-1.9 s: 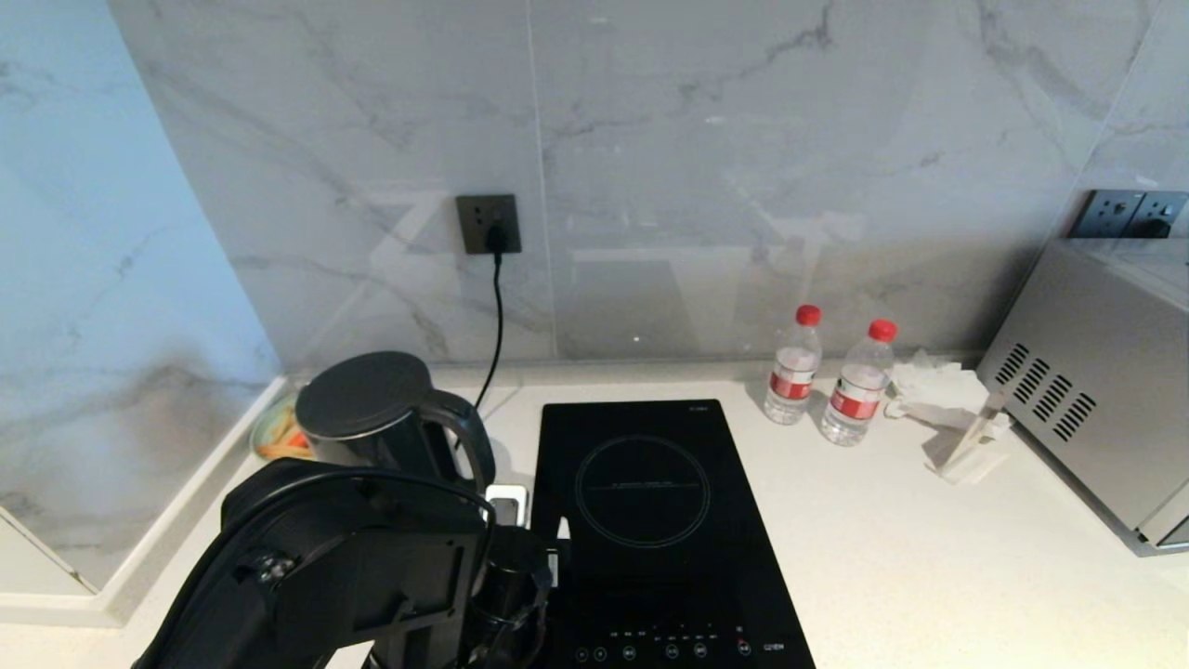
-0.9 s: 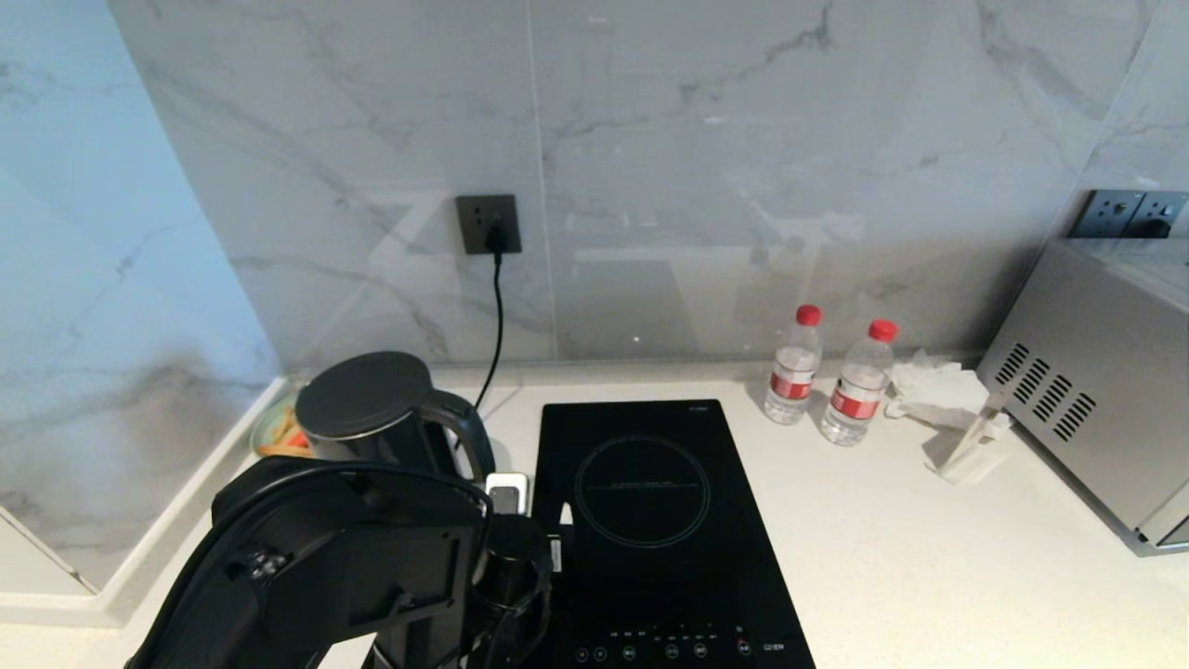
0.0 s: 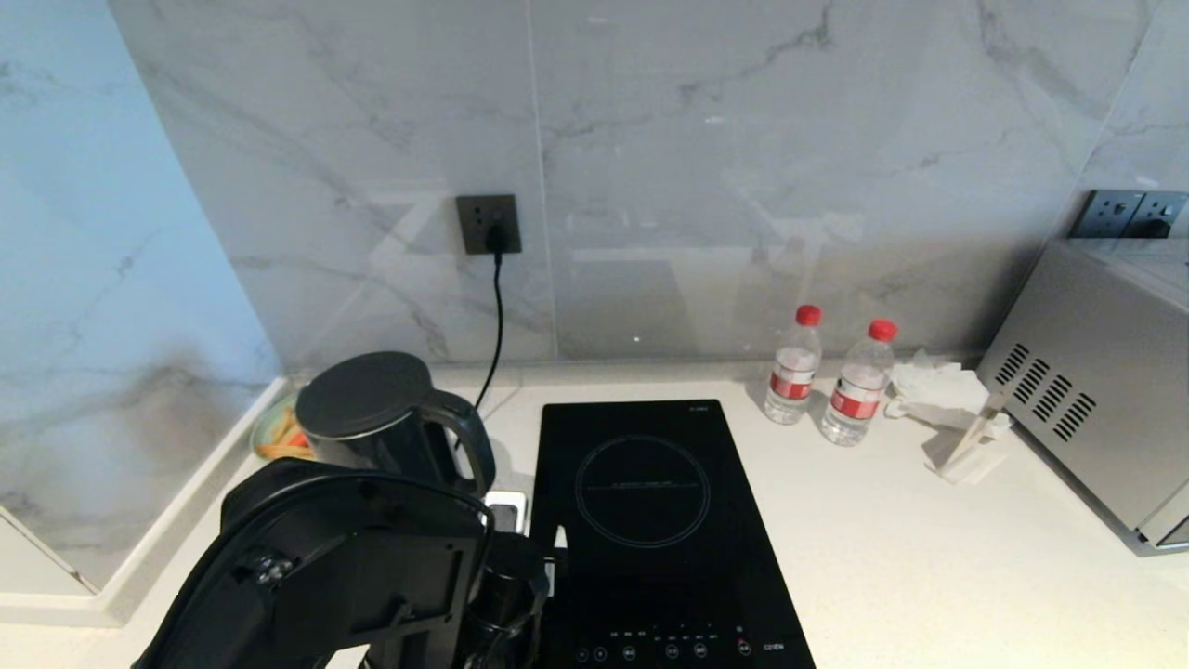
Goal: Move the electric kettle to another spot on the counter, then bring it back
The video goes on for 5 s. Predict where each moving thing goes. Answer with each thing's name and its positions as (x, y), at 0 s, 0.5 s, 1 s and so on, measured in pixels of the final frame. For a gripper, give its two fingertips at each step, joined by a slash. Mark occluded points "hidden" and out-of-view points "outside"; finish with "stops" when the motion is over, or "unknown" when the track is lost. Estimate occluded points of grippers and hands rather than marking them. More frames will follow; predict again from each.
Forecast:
robot's left gripper: (479, 525)/(558, 526) (471, 519)/(550, 518) (474, 513)/(552, 511) (474, 509)/(552, 506) (478, 519)/(557, 519) (483, 526)/(563, 528) (495, 507)/(575, 508) (492, 515)/(572, 519) (491, 508)/(568, 512) (487, 507)/(565, 510) (502, 506)/(582, 512)

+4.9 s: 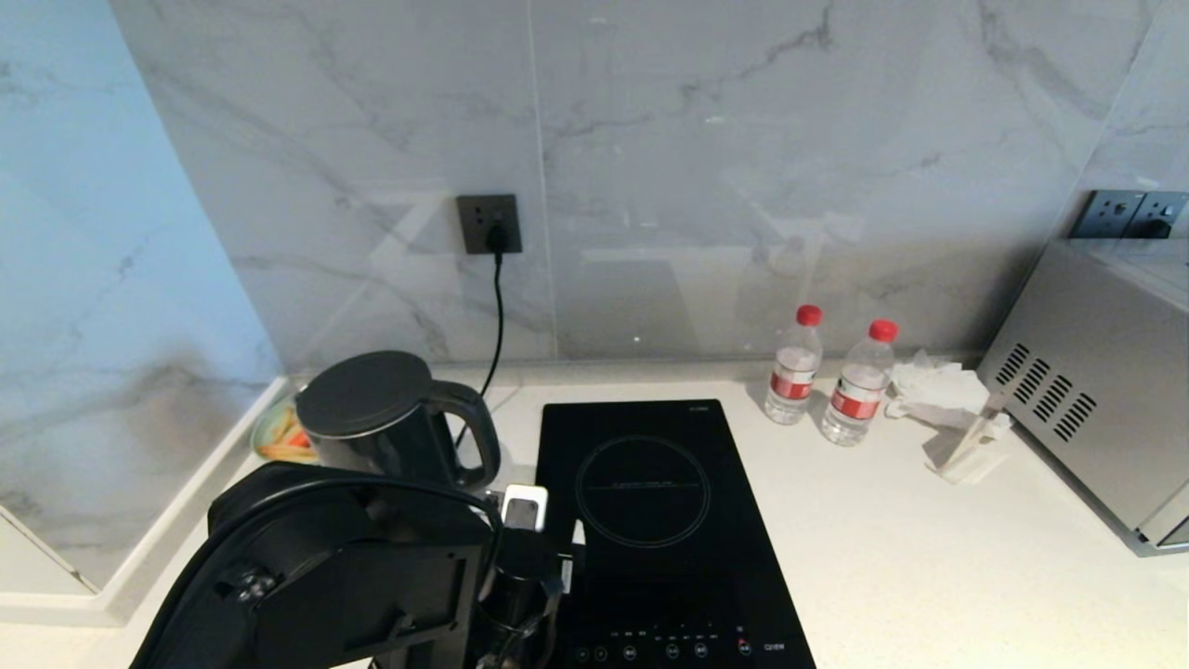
robot's left gripper: (498, 513)/(579, 521) (489, 487)/(567, 486) (471, 493)/(548, 490) (473, 498)/(550, 497) (483, 493)/(561, 493) (482, 499)/(562, 502) (477, 534)/(557, 547) (491, 520)/(569, 530) (491, 518)/(568, 528) (490, 513)/(567, 523) (483, 510)/(560, 518)

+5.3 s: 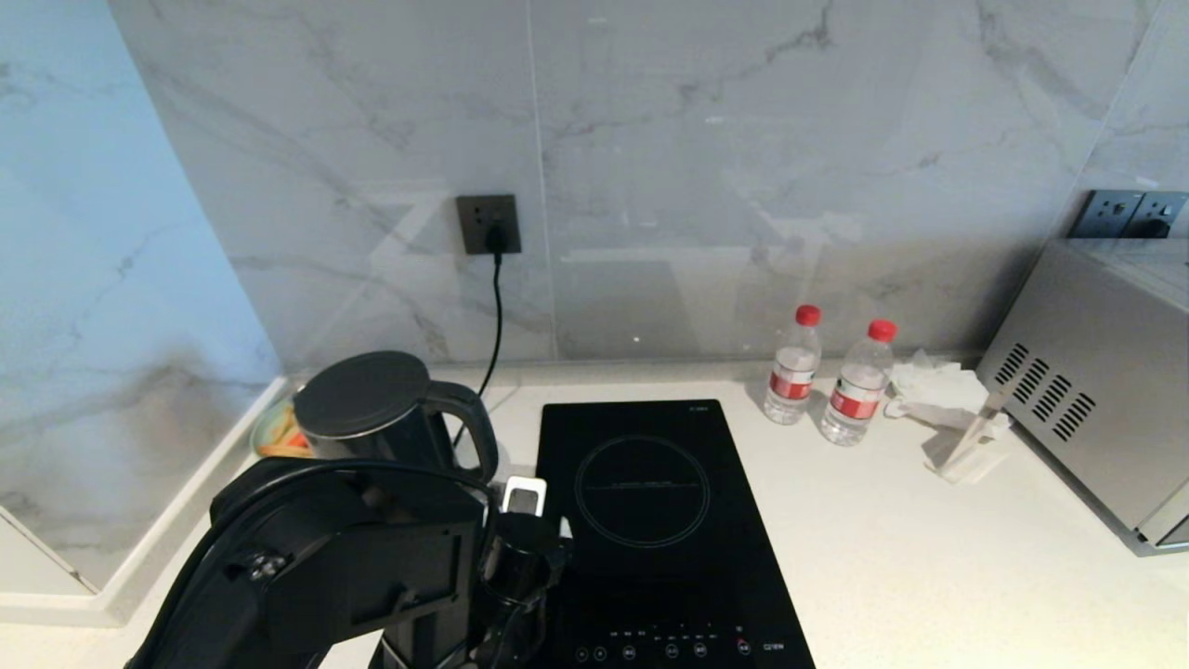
robot's left gripper: (482, 509)/(559, 516) (478, 509)/(555, 515) (482, 524)/(562, 534) (469, 547)/(552, 564) (470, 508)/(558, 520) (474, 473)/(564, 479) (471, 445)/(560, 445) (461, 435)/(548, 431) (453, 417)/(538, 409) (445, 405)/(530, 395) (454, 414)/(540, 405)

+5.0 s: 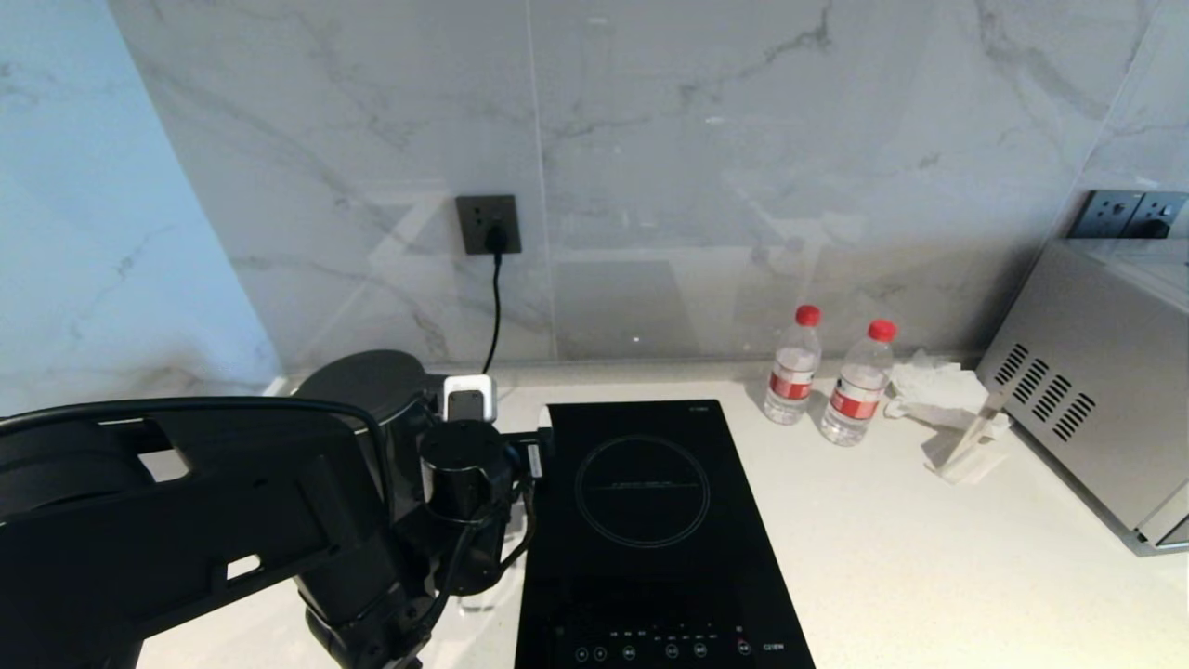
black electric kettle: (394, 448) (394, 448) (399, 448) (405, 446) (410, 444) (409, 444) (397, 427) (367, 406) (336, 411) (334, 432) (332, 453)
robot's left gripper: (454, 414)/(540, 405) (456, 403)/(543, 392) (456, 397)/(541, 386) (458, 392)/(524, 382) (483, 388)/(502, 385) (480, 385)/(499, 382) (475, 365)/(495, 362) (464, 347)/(485, 345) (431, 340)/(452, 337) (427, 336)/(448, 333) (423, 367)/(444, 365)

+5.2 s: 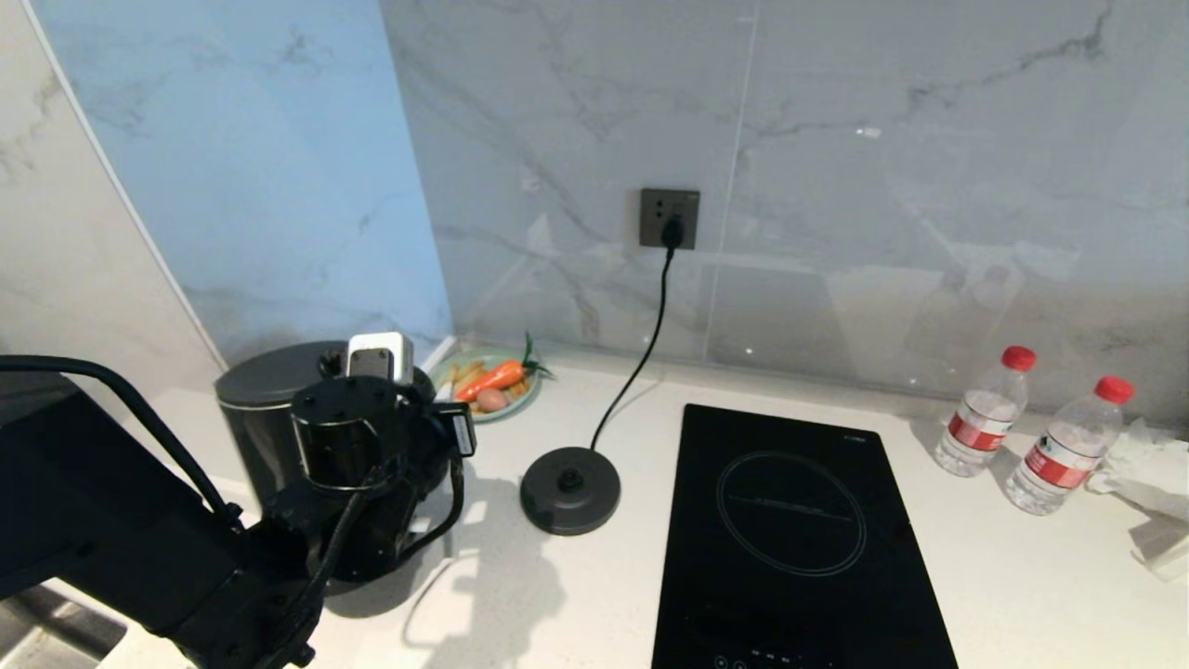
black electric kettle: (331, 461) (315, 503) (256, 539) (212, 567) (198, 566) (195, 563) (191, 561) (203, 550) (233, 531) (257, 499) (268, 449)
robot's left gripper: (425, 385)/(447, 383) (408, 415)/(431, 412) (356, 429)/(380, 424) (291, 456)/(316, 448) (277, 452)/(303, 444) (278, 449)/(303, 441) (274, 448)/(299, 440) (276, 448)/(301, 440) (294, 443)/(319, 436) (294, 394)/(317, 385) (276, 368)/(299, 359)

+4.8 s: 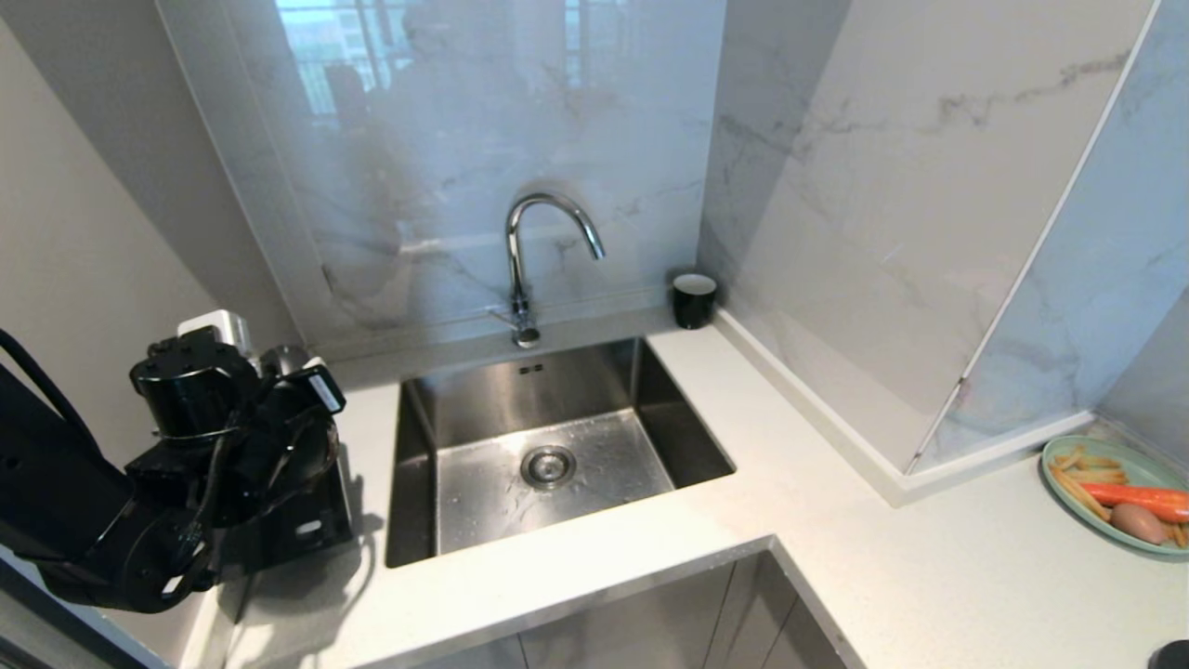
black electric kettle: (264, 463) (274, 428) (278, 437) (283, 455) (287, 462) stops
robot's left gripper: (275, 371)/(298, 362) (281, 338)/(304, 330) (295, 361)/(318, 353) (318, 432)/(342, 426) (326, 454)/(350, 447) (348, 477)/(373, 471) (361, 466)/(384, 460) (365, 454)/(386, 449) (362, 450)/(382, 446) (351, 452)/(388, 445) (341, 460)/(406, 448)

